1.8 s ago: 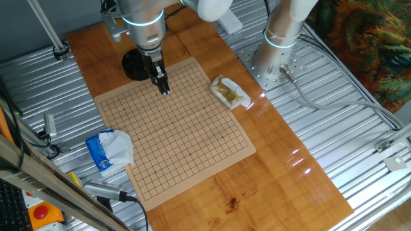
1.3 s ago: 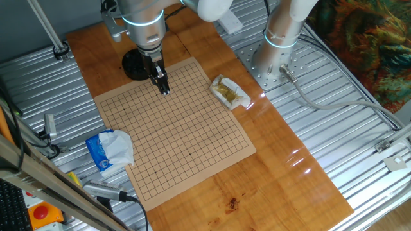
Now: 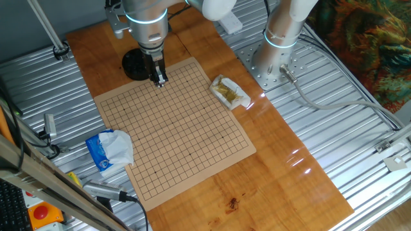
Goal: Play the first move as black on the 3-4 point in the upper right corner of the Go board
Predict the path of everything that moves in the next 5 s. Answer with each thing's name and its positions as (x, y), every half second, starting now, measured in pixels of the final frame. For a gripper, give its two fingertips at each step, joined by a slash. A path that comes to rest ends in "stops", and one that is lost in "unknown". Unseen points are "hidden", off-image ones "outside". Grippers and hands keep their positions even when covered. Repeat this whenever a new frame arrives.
gripper: (159, 88)/(157, 84) (158, 86)/(158, 86) (158, 86)/(158, 86) (156, 83)/(156, 83) (148, 74)/(148, 74) (134, 65)/(134, 65) (134, 61)/(134, 61) (135, 57)/(135, 57) (131, 59)/(131, 59) stops

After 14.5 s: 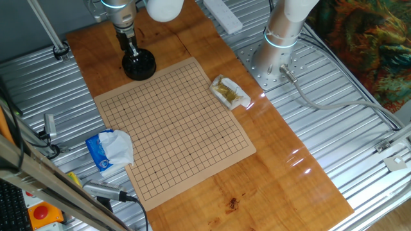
black Go stone: (137, 59) (137, 59) (137, 59) (137, 59) (137, 59) (137, 59) (137, 59) (136, 67) (138, 87) (145, 111) (148, 137)
gripper: (133, 63)/(131, 60) (134, 62)/(132, 59) (134, 62)/(132, 59) (134, 61)/(133, 60) (133, 61)/(133, 60) (134, 61)/(133, 60) (133, 61)/(133, 60) (132, 70)/(131, 69) (136, 92)/(136, 91) (144, 116)/(144, 115) (145, 136)/(145, 136)

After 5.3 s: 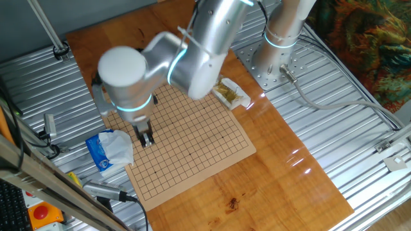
black Go stone: (148, 146) (152, 162) (152, 165) (153, 167) (153, 167) (153, 167) (154, 167) (157, 166) (157, 167) stops
gripper: (146, 144)/(146, 143) (150, 157)/(150, 156) (152, 161)/(152, 160) (152, 162)/(152, 161) (152, 162)/(152, 161) (152, 162)/(152, 161) (152, 162)/(152, 161) (152, 162)/(152, 161) (153, 162)/(153, 161) (154, 164)/(154, 163) (156, 166)/(155, 165)

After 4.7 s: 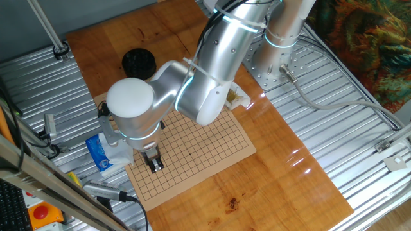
gripper: (154, 165)/(154, 164) (156, 165)/(155, 164) (158, 167)/(157, 166) (159, 167)/(159, 166) (160, 167)/(159, 166) stops

